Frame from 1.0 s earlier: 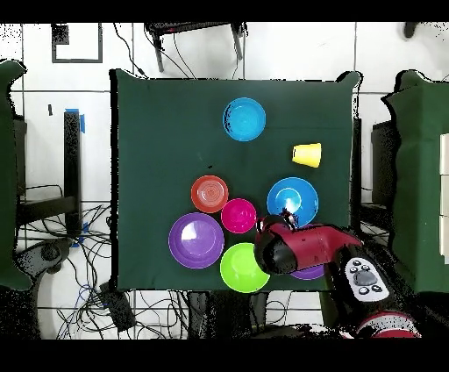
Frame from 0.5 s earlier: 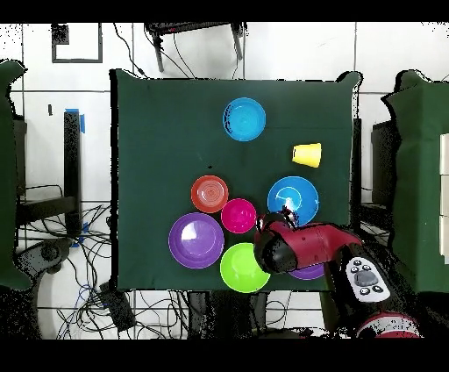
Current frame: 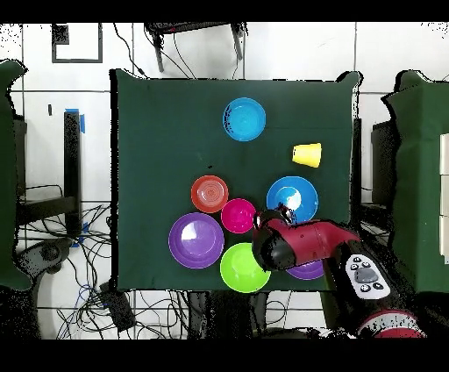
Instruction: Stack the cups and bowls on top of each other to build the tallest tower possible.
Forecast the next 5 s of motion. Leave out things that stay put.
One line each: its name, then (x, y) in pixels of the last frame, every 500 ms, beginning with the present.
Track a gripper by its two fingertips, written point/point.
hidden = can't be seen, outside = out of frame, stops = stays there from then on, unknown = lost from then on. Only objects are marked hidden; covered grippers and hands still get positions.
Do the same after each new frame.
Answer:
large blue bowl: (292, 201) (293, 200) (293, 199) (294, 197) (298, 183) (296, 173) (291, 168) (289, 171) (295, 161) (275, 148) (267, 143)
gripper: (265, 207)/(278, 204) (266, 203)/(268, 202) (267, 202)/(267, 202) (268, 201)/(268, 201) (278, 188)/(278, 188) (273, 177)/(273, 177) (265, 176)/(265, 176) (261, 179)/(261, 179) (265, 169)/(265, 169) (243, 158)/(243, 158) (233, 150)/(233, 150)

